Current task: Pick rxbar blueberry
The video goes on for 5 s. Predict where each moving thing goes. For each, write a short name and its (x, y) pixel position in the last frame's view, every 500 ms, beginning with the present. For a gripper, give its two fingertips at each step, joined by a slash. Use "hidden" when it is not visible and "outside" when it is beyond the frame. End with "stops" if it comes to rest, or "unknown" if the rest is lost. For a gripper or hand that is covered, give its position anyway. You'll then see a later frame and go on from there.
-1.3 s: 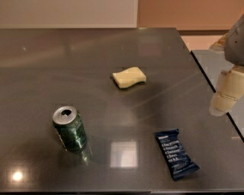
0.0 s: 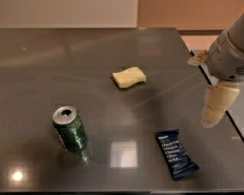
dark blue RXBAR snack bar: (175, 154) (175, 154) (175, 154) (175, 154) (175, 154) (175, 155) (175, 156) (175, 157) (175, 153) (176, 144) (180, 137)
robot gripper: (189, 62)/(206, 126) (178, 77)/(205, 141) (170, 92)/(205, 159) (166, 106)/(206, 176) (164, 114)/(205, 185) (163, 123)/(198, 182) (163, 131)/(191, 178) (163, 138)/(185, 175) (165, 137)/(183, 168) (168, 131)/(181, 155) (173, 120)/(176, 125)

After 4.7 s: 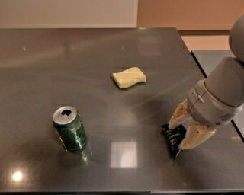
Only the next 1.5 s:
dark blue RXBAR snack bar: (176, 139) (179, 135) (175, 129) (175, 129)
robot gripper: (170, 127)/(180, 148) (173, 116)/(176, 121) (174, 102)/(177, 106) (174, 101)/(176, 106)

